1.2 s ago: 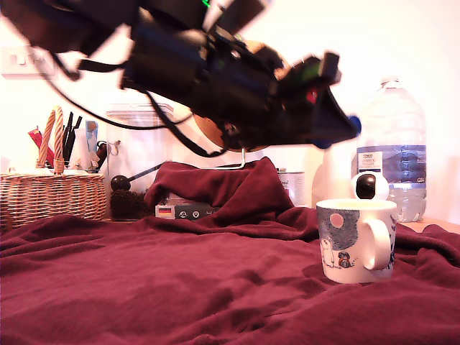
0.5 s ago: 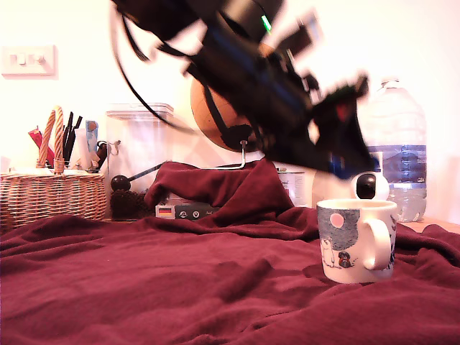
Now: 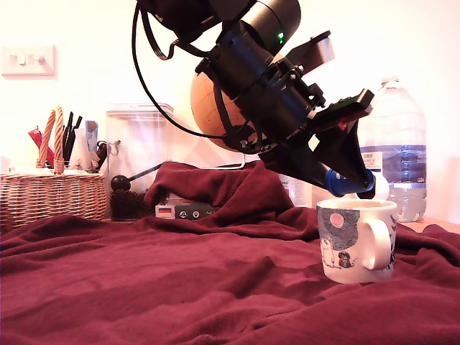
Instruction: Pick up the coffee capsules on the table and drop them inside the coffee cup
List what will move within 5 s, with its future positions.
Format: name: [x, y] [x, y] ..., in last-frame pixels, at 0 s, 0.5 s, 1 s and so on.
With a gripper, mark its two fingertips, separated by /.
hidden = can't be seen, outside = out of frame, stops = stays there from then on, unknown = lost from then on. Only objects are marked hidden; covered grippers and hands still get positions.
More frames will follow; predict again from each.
blue coffee capsule: [349, 181] [350, 193] [350, 205] [351, 217] hidden hidden hidden hidden hidden hidden hidden
gripper: [343, 189]/[372, 185] [342, 190]/[371, 186] [336, 188]/[375, 183] [331, 190]/[383, 182] [340, 178]/[367, 173] [331, 109]/[331, 109] [260, 124]/[261, 124] [188, 129]/[188, 129] [99, 137]/[99, 136] [20, 152]/[20, 152] outside

